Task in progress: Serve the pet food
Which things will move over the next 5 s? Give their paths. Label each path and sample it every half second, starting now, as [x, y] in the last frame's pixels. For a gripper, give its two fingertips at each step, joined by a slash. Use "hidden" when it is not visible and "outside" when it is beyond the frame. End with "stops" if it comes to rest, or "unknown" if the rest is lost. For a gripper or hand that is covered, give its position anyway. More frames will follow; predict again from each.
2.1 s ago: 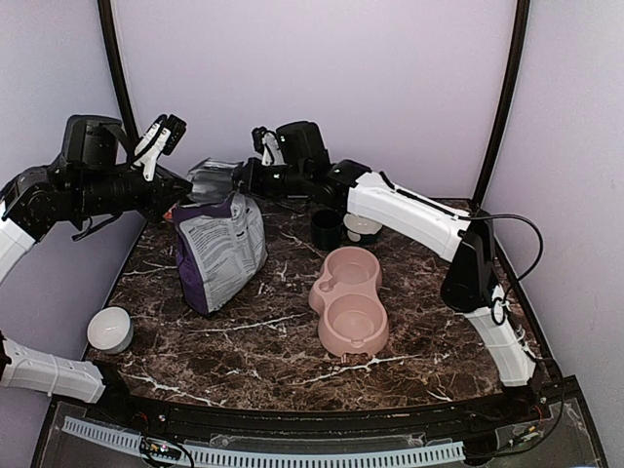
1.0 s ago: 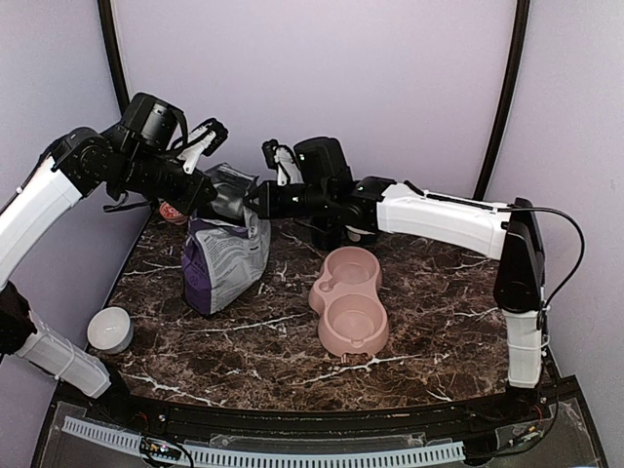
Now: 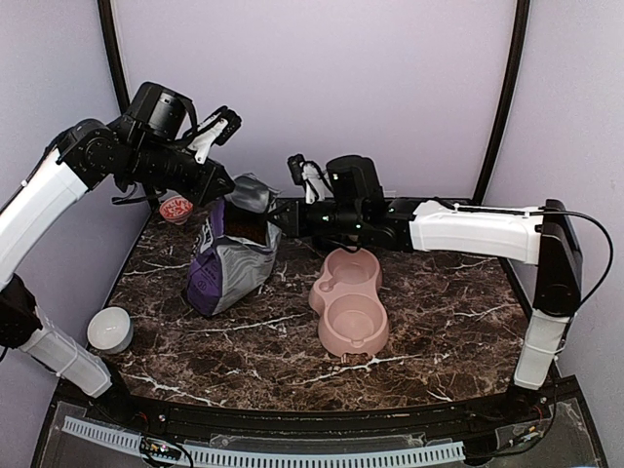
purple and silver pet food bag: [234, 246] [231, 244] [227, 243] [224, 241] stops
metal scoop: hidden hidden hidden [229, 176] [233, 164] [246, 139] [270, 132] [294, 138] [298, 148] [300, 154] [311, 170]
robot's left gripper: [228, 185]/[231, 187] [228, 180]/[231, 182] [224, 178]/[228, 180] [221, 175]/[225, 177] [210, 171]/[214, 174] [220, 142]/[224, 144] [258, 138]/[261, 140] [271, 136]/[274, 138] [278, 154]/[281, 157] [272, 171]/[288, 187] [253, 165]/[271, 188]
robot's right gripper: [271, 217]/[271, 217] [266, 215]/[273, 215] [263, 209]/[277, 208] [264, 201]/[282, 201] [269, 194]/[287, 194] [294, 172]/[309, 174] [316, 138]/[321, 149] [314, 136]/[313, 147] [311, 145]/[311, 147] [314, 153]/[314, 154] [327, 158]/[327, 159]

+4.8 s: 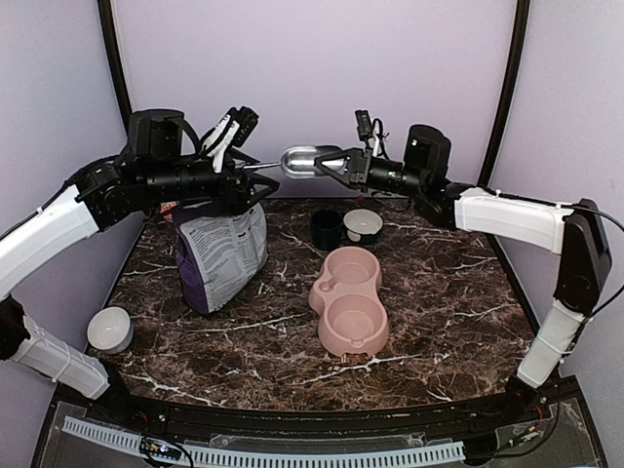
metal scoop: [302, 162] [320, 180] [338, 199] [353, 215] [353, 222] [354, 227] [354, 231] [357, 231] [354, 194] [338, 152] [335, 138]
robot's left gripper: [260, 166]/[278, 187] [251, 161]/[270, 187] [294, 178]/[309, 209] [353, 191]/[364, 222] [373, 204]/[382, 232] [361, 199]/[371, 225] [366, 214]/[368, 221] [364, 212]/[366, 215] [350, 181]/[353, 183] [327, 139]/[329, 139] [324, 127]/[326, 126]
robot's right gripper: [318, 162]/[318, 162] [342, 176]/[343, 176] [367, 202]/[368, 202] [372, 209]/[373, 209] [375, 215]/[376, 215] [376, 219]/[377, 218] [375, 223]/[376, 222] [371, 215]/[383, 213] [376, 185]/[402, 182] [379, 149]/[404, 154] [344, 163]/[358, 168]

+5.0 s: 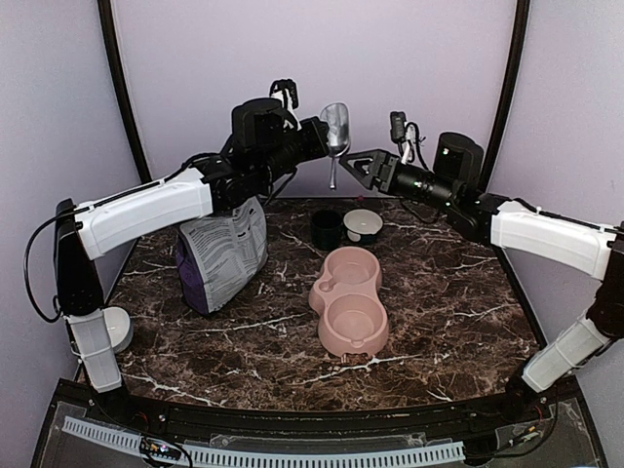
metal scoop: [334, 137] [336, 143] [340, 148] [348, 158] [335, 197] [322, 224] [319, 230] [315, 224] [310, 207] [304, 192] [298, 178]
robot's left gripper: [324, 128]/[326, 128] [327, 134]/[329, 133] [329, 140]/[331, 140] [302, 148]/[325, 152] [291, 153]/[307, 174] [293, 180]/[299, 202] [304, 199]/[306, 213] [305, 209]/[305, 211] [290, 191]/[291, 193] [274, 164]/[275, 165] [274, 171]/[274, 171]
robot's right gripper: [341, 160]/[354, 165] [324, 170]/[333, 175] [328, 180]/[330, 182] [349, 186]/[351, 186] [352, 230]/[353, 229] [341, 259]/[341, 256] [339, 264]/[339, 261] [338, 267]/[339, 255] [350, 245]/[361, 222] [350, 196]/[359, 183] [350, 186]/[356, 176]

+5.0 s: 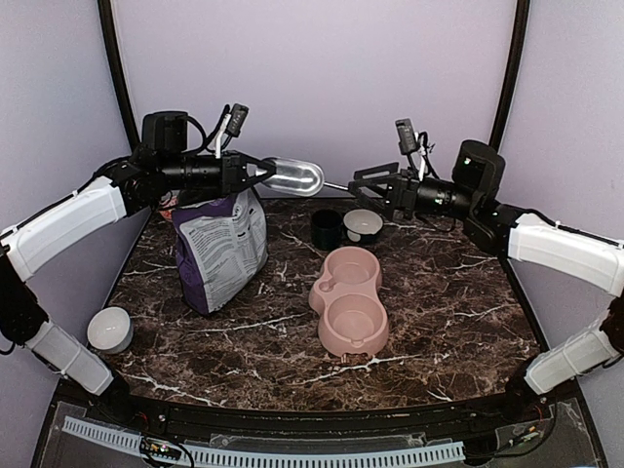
metal scoop: [298, 178] [300, 174] [303, 173] [302, 176] [301, 178] [303, 183] [307, 195] [312, 206] [318, 208] [321, 217] [322, 220]
robot's left gripper: [274, 171]/[274, 171] [274, 169]/[275, 169] [277, 169]/[278, 169] [277, 172]/[278, 172] [277, 174]/[278, 174] [277, 173]/[278, 173] [276, 174]/[277, 174] [238, 156]/[250, 158] [177, 149]/[205, 156] [185, 172]/[203, 180] [201, 176]/[202, 177]
robot's right gripper: [350, 186]/[356, 176] [339, 188]/[341, 182] [331, 179]/[331, 175] [328, 180]/[328, 177] [325, 186]/[327, 182] [327, 181]/[327, 180] [327, 183]/[328, 183] [336, 208]/[338, 207] [341, 210]/[342, 209] [342, 218]/[344, 217] [344, 223]/[346, 222]

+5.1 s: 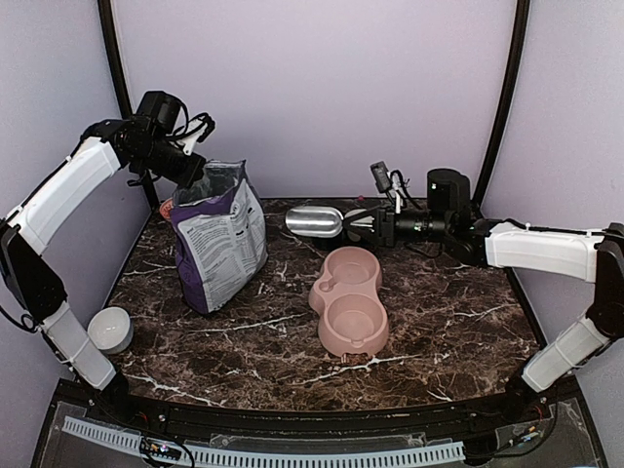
purple and silver pet food bag: [219, 238] [213, 237] [188, 231] [169, 227] [180, 235] [205, 253] [226, 280] [229, 288] [219, 278] [225, 277] [232, 276]
metal scoop: [322, 221] [322, 224] [318, 225] [317, 231] [326, 243] [339, 250] [351, 264] [340, 284] [320, 286] [312, 274] [304, 262]
robot's left gripper: [201, 176]/[201, 176] [184, 173]/[185, 173] [166, 168]/[166, 168] [143, 149]/[144, 150] [172, 175]/[172, 175] [225, 202]/[226, 203] [280, 261]/[281, 262] [271, 279]/[271, 279] [260, 268]/[261, 268] [277, 234]/[278, 235] [284, 249]/[285, 250]
robot's right gripper: [345, 223]/[346, 222] [345, 226]/[346, 225] [341, 227]/[343, 226] [337, 225]/[338, 224] [351, 246]/[352, 245] [362, 250]/[363, 249] [377, 263]/[378, 262] [354, 287]/[356, 287] [340, 285]/[342, 285] [335, 279]/[337, 280] [323, 262]/[325, 263]

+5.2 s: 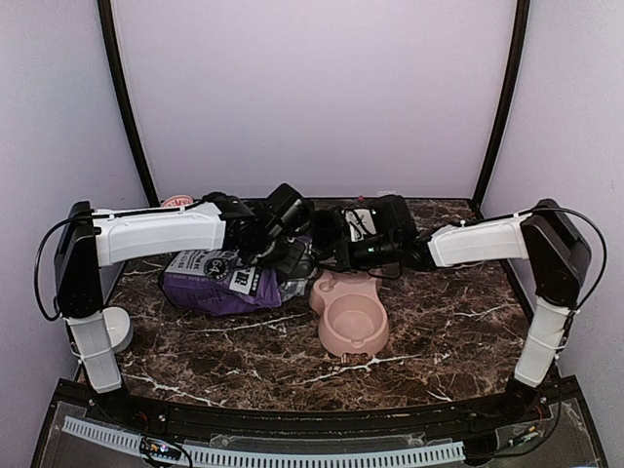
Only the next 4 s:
purple and silver pet food bag: [234, 276] [229, 272] [225, 271] [217, 271] stops
metal scoop: [301, 258] [271, 261] [254, 264] [244, 271] [243, 273] [248, 268] [262, 260] [272, 257] [277, 257]
robot's left gripper: [284, 252]/[285, 253] [278, 241]/[279, 241] [274, 236]/[274, 237] [266, 242]/[267, 242] [263, 244]/[263, 244] [259, 239]/[260, 239] stops
robot's right gripper: [315, 264]/[317, 264] [290, 264]/[292, 265] [273, 265]/[275, 264] [262, 275]/[264, 274] [254, 278]/[256, 278] [270, 271]/[272, 272] [280, 259]/[282, 260] [292, 255]/[294, 256] [297, 257]/[299, 258]

